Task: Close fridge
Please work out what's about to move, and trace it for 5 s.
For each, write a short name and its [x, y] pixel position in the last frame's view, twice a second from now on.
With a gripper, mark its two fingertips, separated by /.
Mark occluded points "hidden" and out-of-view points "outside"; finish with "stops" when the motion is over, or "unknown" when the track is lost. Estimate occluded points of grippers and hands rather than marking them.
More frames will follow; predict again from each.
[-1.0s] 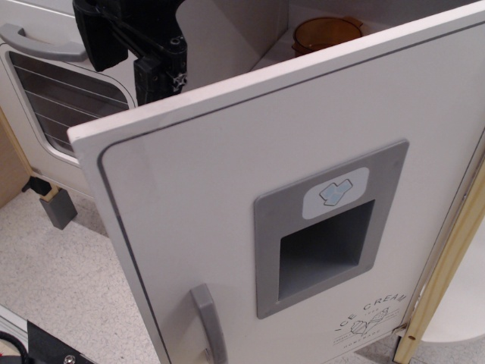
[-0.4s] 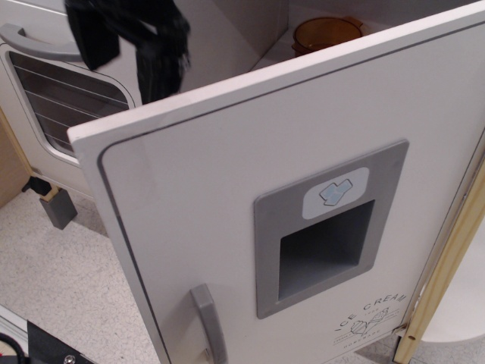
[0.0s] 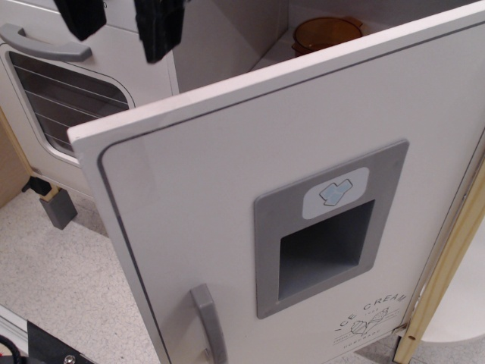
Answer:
white toy fridge door: [294, 205] [294, 205] [294, 205] [293, 199] [286, 171] [286, 153] [287, 149] [287, 149] [296, 130] [300, 121] [304, 115]
black robot gripper: [86, 38]/[154, 61] [115, 6]/[176, 25] [149, 37]/[205, 83] [159, 68]/[214, 125] [148, 19]/[209, 58] [133, 18]/[192, 59] [133, 107]/[191, 162] [147, 145]/[204, 185] [148, 121]/[208, 143] [161, 93]/[221, 108] [170, 75]/[230, 86]

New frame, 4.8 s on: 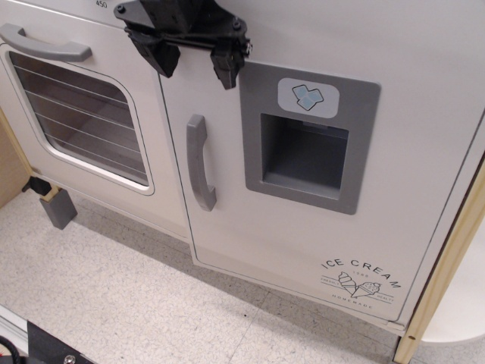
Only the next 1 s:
black robot gripper: [168, 77]/[229, 88] [171, 74]/[232, 84] [175, 71]/[235, 79]

